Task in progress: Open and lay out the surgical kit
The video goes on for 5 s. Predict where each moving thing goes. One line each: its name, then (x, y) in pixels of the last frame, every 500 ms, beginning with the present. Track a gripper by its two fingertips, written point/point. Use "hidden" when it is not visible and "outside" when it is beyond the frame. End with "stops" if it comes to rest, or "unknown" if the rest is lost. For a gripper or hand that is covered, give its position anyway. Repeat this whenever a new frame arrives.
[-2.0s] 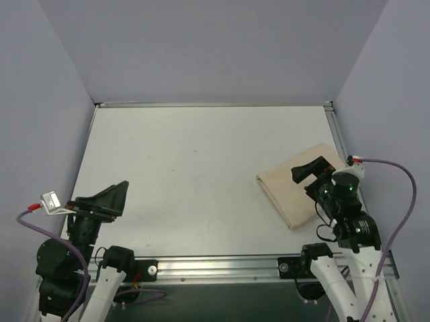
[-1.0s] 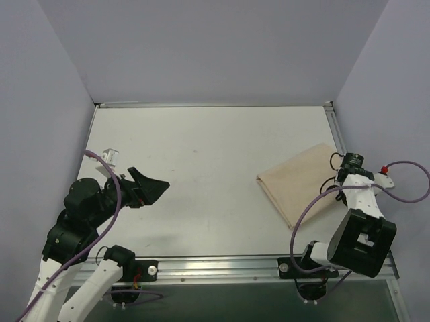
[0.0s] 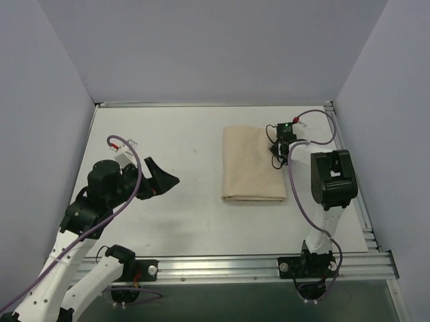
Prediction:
beige cloth wrap: (253, 162) (241, 166) (241, 166) (241, 167) (237, 168) (233, 166) (233, 166) (232, 166) (223, 166) (200, 174) (200, 174)
left gripper: (179, 180)/(149, 158) (191, 181)/(170, 160) (208, 179)/(205, 173) (213, 163)/(213, 157) (208, 150)/(211, 146) (181, 146)/(200, 139) (204, 154)/(192, 129) (210, 183)/(201, 157) (185, 175)/(173, 149) (158, 180)/(140, 154) (170, 183)/(156, 157)
right gripper: (271, 150)/(273, 146) (266, 154)/(271, 155) (279, 168)/(282, 170) (268, 161)/(270, 165) (262, 162)/(265, 166) (261, 160)/(275, 166) (260, 165)/(275, 170) (252, 169)/(258, 172) (216, 160)/(221, 162) (167, 181)/(181, 180) (194, 182)/(202, 181)

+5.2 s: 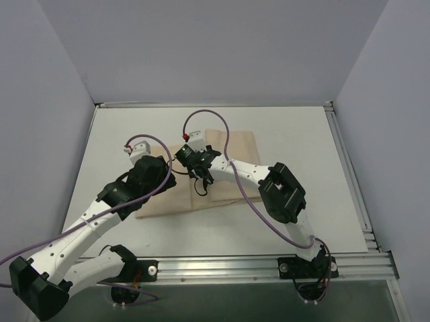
beige cloth wrap: (200, 174) (200, 174) (200, 173) (211, 173) (230, 173) (230, 173) (230, 173) (210, 174) (202, 175) (202, 175) (200, 164)
steel instrument tray: hidden hidden hidden hidden (230, 165) (230, 165) (230, 165) (230, 165) (230, 165) (230, 165) (225, 156)
left gripper: (175, 184)/(163, 158) (174, 186)/(161, 159) (175, 185)/(161, 159) (174, 182)/(174, 163) (170, 179)/(200, 172) (175, 180)/(201, 177) (177, 172)/(185, 171) (114, 164)/(118, 160) (126, 168)/(129, 164) (160, 179)/(164, 176) (160, 167)/(164, 166)
right gripper: (206, 182)/(212, 181) (209, 186)/(213, 184) (213, 182)/(217, 181) (237, 167)/(245, 169) (277, 144)/(294, 152) (265, 158)/(277, 161) (266, 157)/(276, 160) (264, 156)/(273, 160) (276, 155)/(281, 158) (286, 162)/(289, 166) (281, 157)/(284, 160)

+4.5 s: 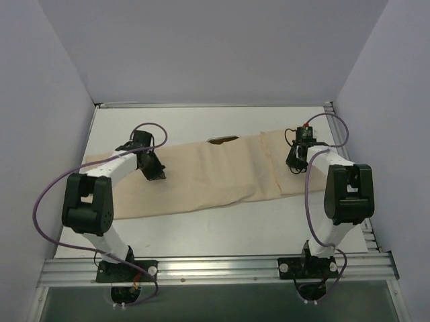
beige cloth wrap: (202, 175) (200, 164) (198, 155) (196, 152) (196, 153) (196, 153) (196, 153) (202, 152) (211, 151) (214, 150) (214, 148)
steel instrument tray: (230, 165) (225, 155) (221, 148) (219, 145) stops
left gripper: (161, 179)/(165, 177) (160, 166)/(164, 165) (158, 154)/(162, 152) (155, 147)/(159, 145) (159, 152)/(165, 148) (166, 160)/(174, 154) (164, 163)/(171, 158) (162, 162)/(168, 159) (160, 160)/(164, 158) (158, 157)/(161, 156) (156, 152)/(159, 151)
right gripper: (286, 163)/(290, 166) (281, 157)/(284, 160) (275, 151)/(279, 154) (272, 148)/(277, 152) (264, 151)/(275, 155) (253, 156)/(269, 157) (260, 158)/(270, 159) (292, 148)/(297, 149) (299, 138)/(303, 139) (287, 141)/(290, 143) (290, 150)/(294, 153)

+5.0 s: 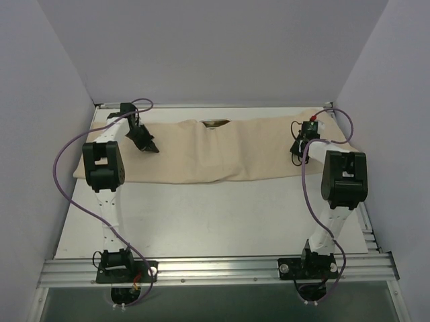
left gripper: (156, 152)/(159, 151) (156, 152)/(163, 146) (162, 149)/(168, 143) (166, 150)/(172, 145) (163, 160)/(168, 157) (162, 165)/(166, 162) (161, 165)/(165, 162) (162, 163)/(166, 161) stops
right gripper: (290, 150)/(294, 154) (262, 119)/(274, 123) (273, 118)/(283, 125) (286, 124)/(294, 132) (299, 150)/(304, 154) (305, 142)/(314, 150) (308, 115)/(322, 133) (307, 117)/(322, 134) (308, 117)/(322, 132) (314, 123)/(322, 131) (301, 117)/(310, 126)

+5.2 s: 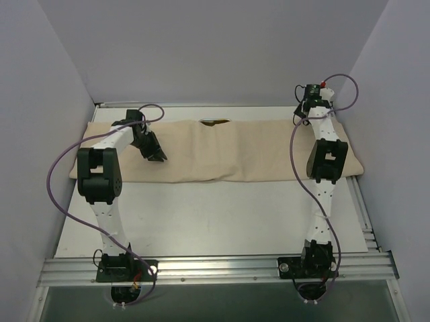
right gripper: (295, 114)/(304, 123) (299, 120)/(306, 126) (304, 125)/(308, 128) (305, 131)/(309, 134) (305, 142)/(308, 144) (305, 137)/(310, 142) (305, 118)/(313, 127) (306, 118)/(314, 126) (307, 127)/(312, 130) stops

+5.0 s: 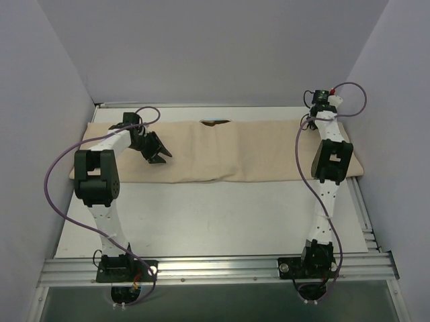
left gripper: (166, 162)/(172, 157) (166, 163)/(172, 158) (165, 164)/(172, 158) (165, 165)/(172, 160) (165, 165)/(172, 160) (165, 165)/(172, 160) (166, 162)/(174, 155) (167, 158)/(174, 149) (176, 149)/(184, 139) (187, 139)/(196, 128) (182, 141)/(190, 128)
right gripper: (308, 126)/(312, 129) (316, 117)/(322, 126) (322, 111)/(331, 125) (322, 125)/(327, 131) (323, 127)/(327, 131) (327, 125)/(332, 128) (320, 140)/(323, 143) (320, 172)/(323, 175) (321, 190)/(324, 193) (321, 205)/(325, 208) (318, 200)/(326, 209)

